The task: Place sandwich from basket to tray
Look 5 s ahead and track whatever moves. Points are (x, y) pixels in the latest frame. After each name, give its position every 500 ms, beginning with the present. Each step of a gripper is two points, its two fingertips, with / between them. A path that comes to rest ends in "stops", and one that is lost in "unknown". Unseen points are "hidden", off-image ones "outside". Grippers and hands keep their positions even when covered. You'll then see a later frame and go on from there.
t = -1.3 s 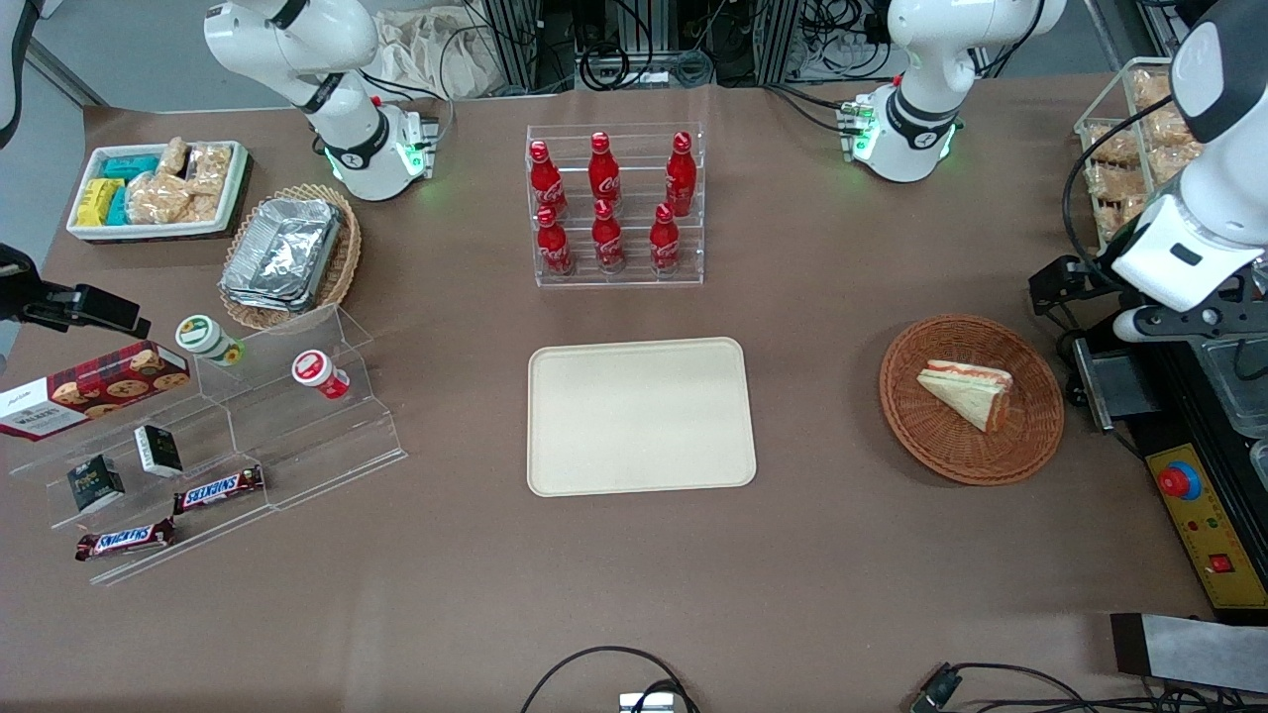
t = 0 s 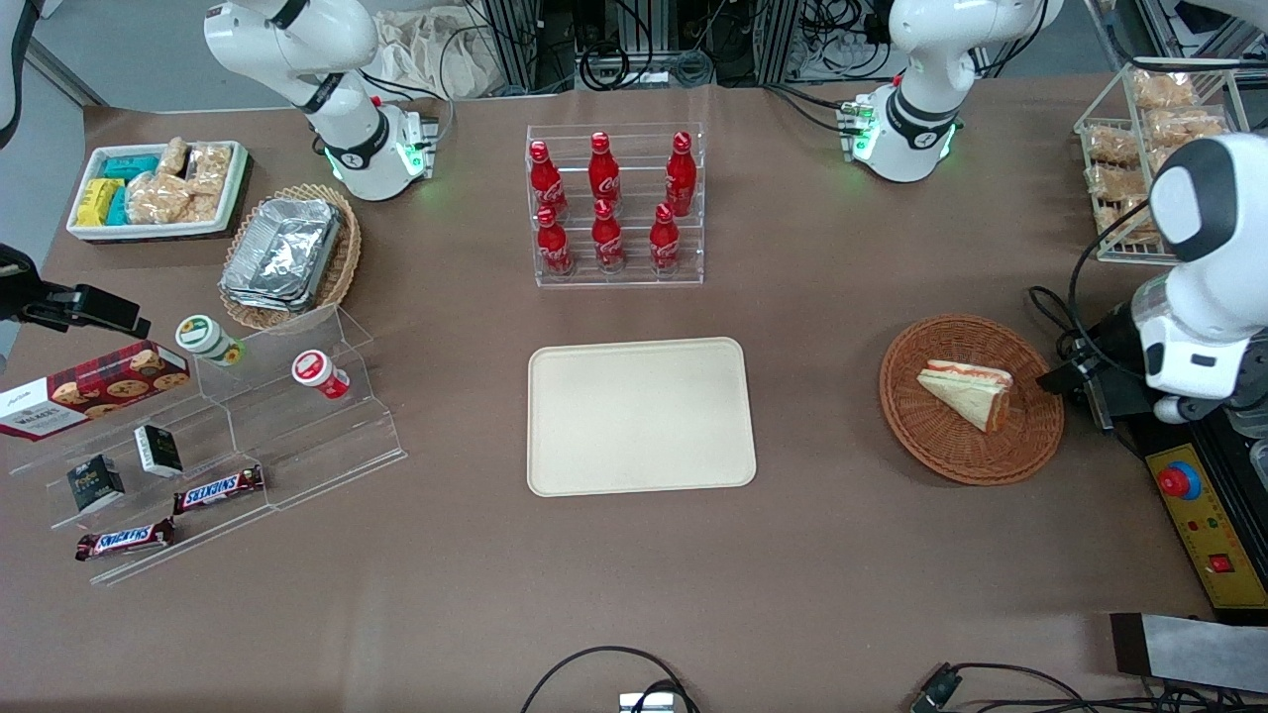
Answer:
wrapped triangular sandwich: (967, 392) (967, 392) (967, 392) (967, 392) (981, 391) (961, 393) (829, 371) (759, 371) (729, 384) stops
gripper: (1044, 384)/(1093, 350) (1001, 400)/(1044, 368) (984, 397)/(1025, 366) (975, 402)/(1009, 374) (987, 399)/(1002, 387) (1002, 398)/(1013, 392) (833, 379)/(846, 378) (735, 356)/(746, 356) (718, 382)/(740, 383) (718, 405)/(776, 403) (858, 411)/(925, 398)

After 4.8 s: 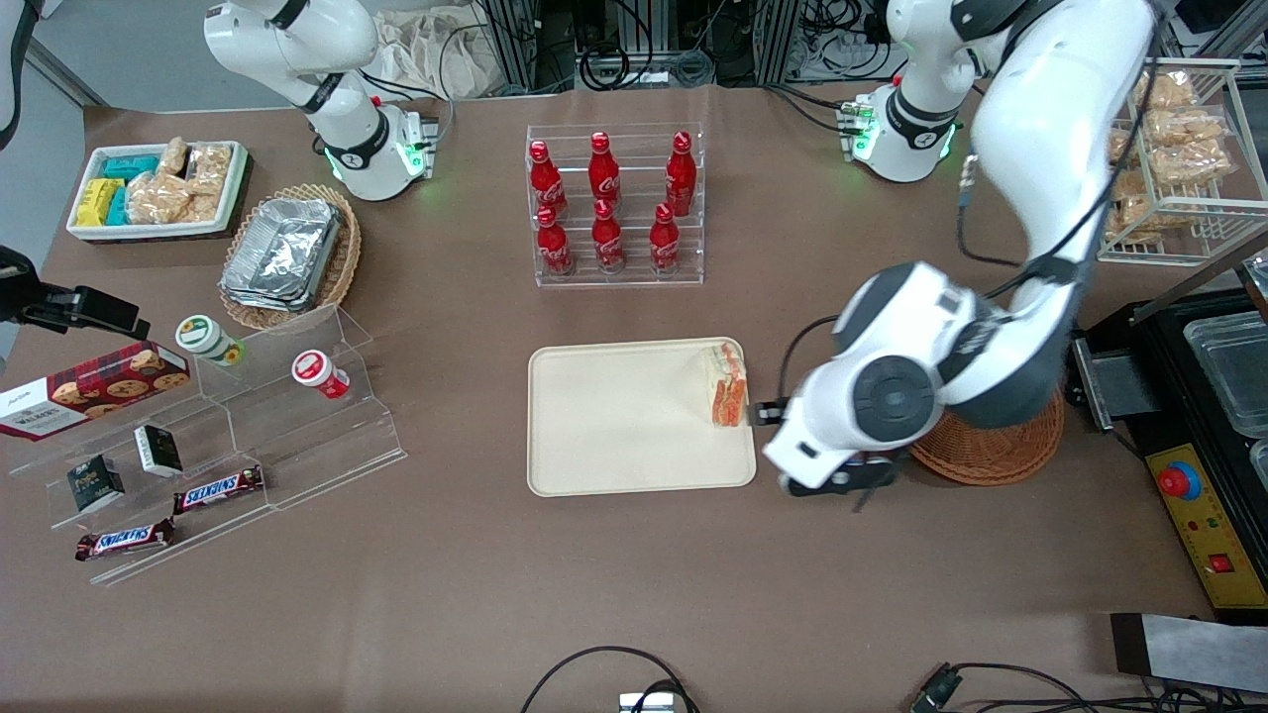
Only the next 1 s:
gripper: (769, 415)/(832, 406) (932, 379)/(1001, 370) (1020, 345)/(1092, 338)

